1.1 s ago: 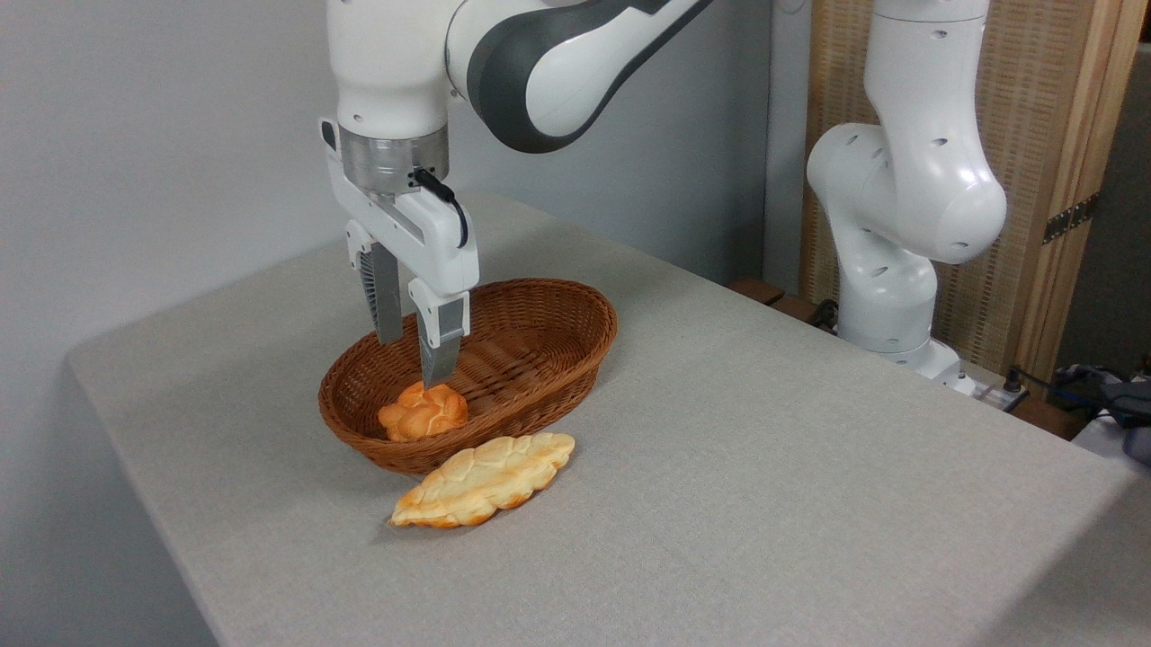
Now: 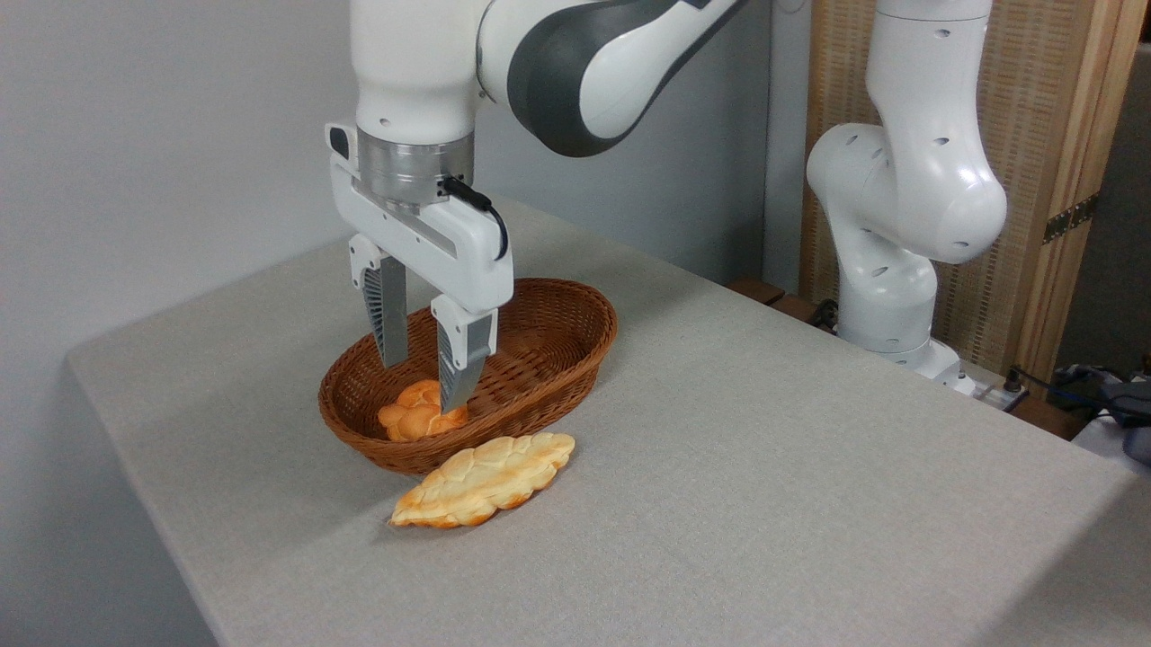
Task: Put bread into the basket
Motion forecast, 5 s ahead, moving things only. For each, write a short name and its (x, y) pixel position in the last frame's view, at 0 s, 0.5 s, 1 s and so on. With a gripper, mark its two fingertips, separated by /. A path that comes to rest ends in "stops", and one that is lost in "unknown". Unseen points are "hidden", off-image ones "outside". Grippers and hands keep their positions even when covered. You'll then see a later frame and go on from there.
robot gripper: (388, 368)/(444, 415) (388, 419)/(453, 463) (369, 485)/(444, 534) (364, 491)/(434, 538) (362, 492)/(423, 540) (370, 491)/(423, 542) (385, 495)/(434, 549) (390, 499)/(435, 549) (404, 515)/(435, 546) (412, 527)/(441, 552) (417, 532)/(442, 555)

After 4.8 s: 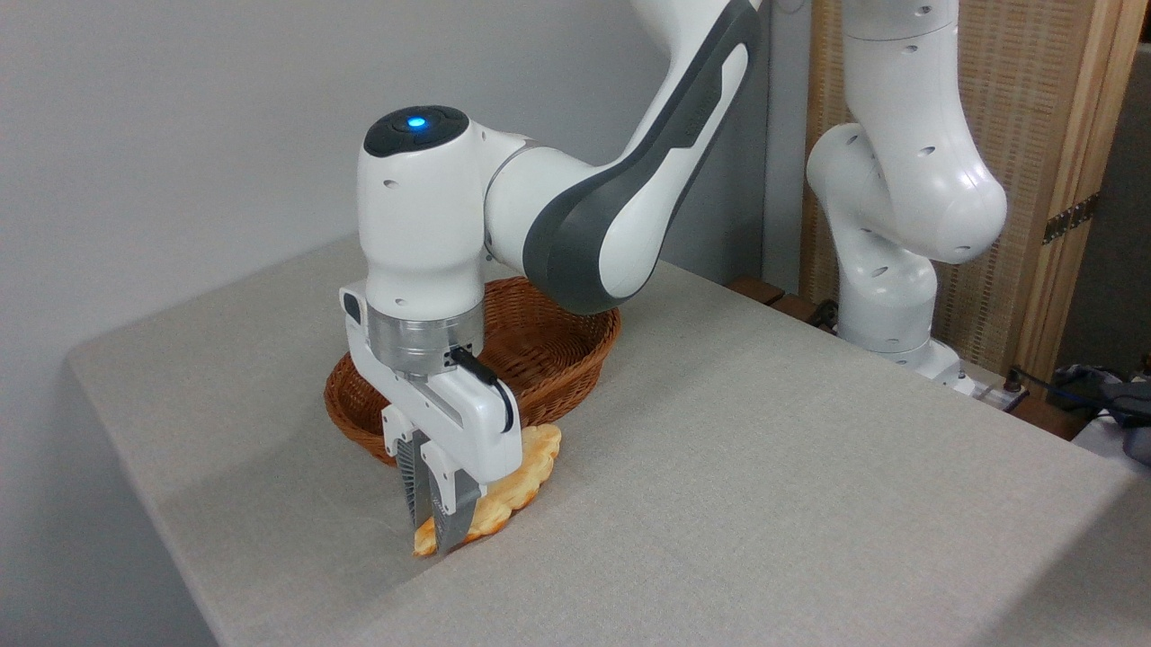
long golden braided bread: (487, 487) (487, 487) (484, 505) (472, 476) (461, 446) (468, 388) (459, 331) (464, 309) (458, 329) (455, 341) (455, 341)
robot gripper: (417, 532)/(442, 555) (417, 532)/(442, 555) (408, 541)/(428, 555) (394, 500)/(413, 514) (379, 459)/(397, 474) (385, 395)/(401, 410) (381, 336)/(394, 350) (390, 315)/(399, 327) (387, 311)/(413, 345) (387, 329)/(429, 377) (390, 359)/(441, 408)

